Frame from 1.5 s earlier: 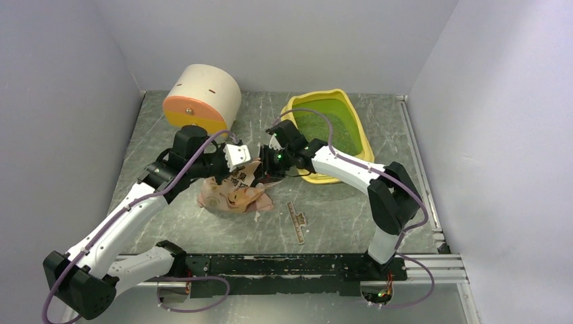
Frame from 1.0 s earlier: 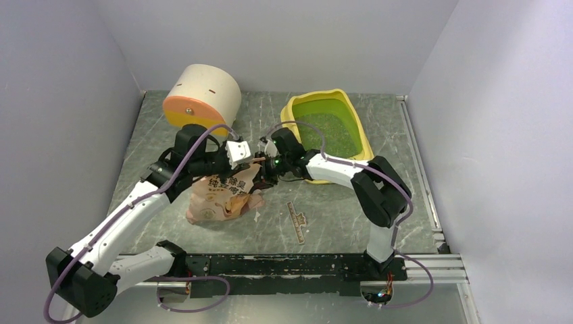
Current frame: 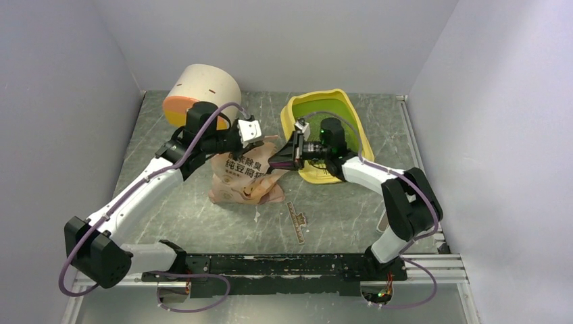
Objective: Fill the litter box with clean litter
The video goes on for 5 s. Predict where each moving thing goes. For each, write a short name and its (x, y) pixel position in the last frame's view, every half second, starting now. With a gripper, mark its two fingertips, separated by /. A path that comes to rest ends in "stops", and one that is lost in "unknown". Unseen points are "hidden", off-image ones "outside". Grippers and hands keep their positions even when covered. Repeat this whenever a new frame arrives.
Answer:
magenta scoop: (270, 166) (276, 165) (281, 163) (285, 162) (290, 164) (294, 165) (298, 164) (301, 162) (302, 163) (311, 156) (320, 149)
robot's right gripper: (268, 161)/(270, 164) (289, 155)/(290, 159) (292, 153)/(292, 158) (294, 157)/(294, 161) (300, 161)/(300, 165) (307, 162)/(307, 165) (311, 162)/(311, 166) (317, 161)/(316, 164) (320, 162)/(319, 165) (325, 158)/(324, 162) (334, 153)/(333, 157)

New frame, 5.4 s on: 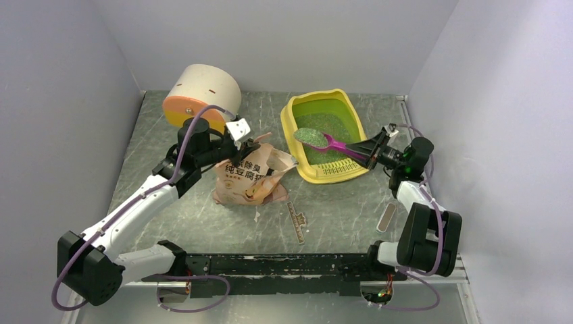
magenta scoop: (328, 142) (339, 131) (345, 115) (349, 119) (353, 126) (356, 133) (359, 139) (345, 131) (339, 126) (347, 130) (334, 129)
robot's left gripper: (260, 145)/(261, 145) (260, 151)/(260, 151) (258, 155)/(259, 155) (257, 157)/(257, 157) (257, 157)/(258, 158) stops
robot's right gripper: (346, 146)/(344, 150) (352, 135)/(351, 139) (356, 114)/(357, 119) (355, 119)/(357, 124) (364, 135)/(366, 139) (365, 150)/(367, 155) (368, 143)/(370, 148) (358, 123)/(361, 127) (339, 133)/(343, 136) (352, 124)/(358, 126) (341, 122)/(347, 123)

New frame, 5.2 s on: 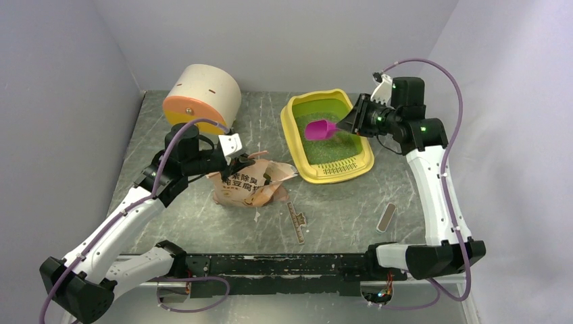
magenta scoop: (329, 129) (314, 138) (305, 147) (300, 156) (289, 164) (280, 168) (276, 171) (271, 174) (274, 170) hidden hidden
robot's right gripper: (338, 126)/(343, 127) (327, 132)/(331, 132) (320, 143)/(324, 143) (315, 150)/(319, 149) (305, 156)/(309, 156) (283, 164)/(288, 164) (277, 165)/(283, 165) (270, 172)/(276, 172) (279, 163)/(285, 163) (265, 173)/(270, 174) (258, 181)/(262, 182)

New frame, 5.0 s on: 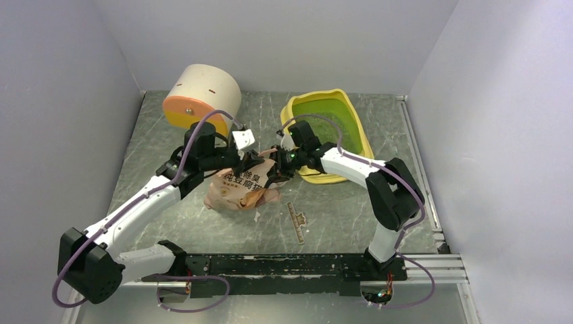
tan litter bag: (243, 183) (240, 186) (241, 182) (244, 178) (255, 177) (254, 176) (253, 175) stops
magenta scoop: hidden hidden hidden (273, 170) (277, 165) (277, 163) (277, 161) (286, 159) (291, 159) stops
robot's left gripper: (265, 160)/(265, 161) (273, 161)/(273, 162) (276, 152)/(277, 153) (274, 150)/(274, 151) (268, 149)/(268, 149) (266, 148)/(266, 149) (263, 143)/(263, 143) (261, 147)/(261, 147) (259, 152)/(259, 153) (255, 150)/(255, 150) (253, 150)/(253, 151)
robot's right gripper: (259, 181)/(263, 182) (254, 183)/(257, 185) (256, 175)/(258, 178) (270, 164)/(270, 168) (285, 160)/(285, 164) (285, 160)/(286, 164) (285, 158)/(286, 162) (302, 152)/(302, 156) (301, 155)/(301, 159) (308, 150)/(308, 154) (308, 154)/(308, 158)

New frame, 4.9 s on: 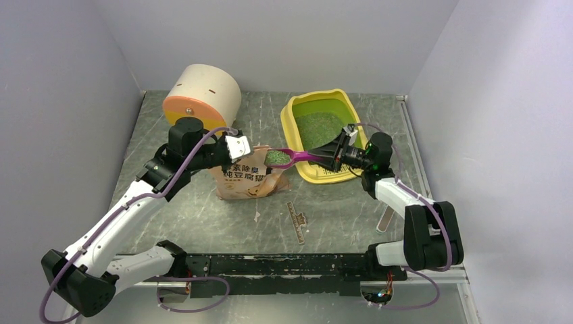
magenta scoop: (295, 158) (296, 157) (298, 156) (303, 155) (312, 150) (329, 140) (339, 130) (343, 122) (347, 118) stops
robot's right gripper: (308, 152)/(308, 156) (309, 154)/(309, 158) (314, 151)/(314, 155) (322, 151)/(321, 155) (332, 148)/(331, 152) (352, 138)/(351, 142) (361, 130)/(361, 135) (357, 123)/(358, 128) (359, 118)/(359, 124) (359, 123)/(359, 129) (354, 112)/(356, 118)

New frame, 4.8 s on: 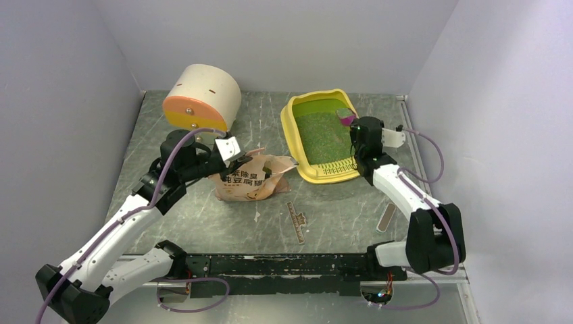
magenta scoop: (349, 120) (347, 114) (355, 129) (345, 131) (335, 133) (329, 116) (335, 113) (323, 109) hidden (338, 128) (342, 136)
robot's right gripper: (356, 120)/(357, 125) (354, 113)/(356, 119) (363, 128)/(365, 134) (366, 147)/(368, 152) (346, 134)/(349, 139) (333, 111)/(336, 115) (342, 110)/(346, 114) (328, 105)/(333, 107) (335, 113)/(341, 115) (335, 120)/(341, 121) (342, 129)/(348, 129)

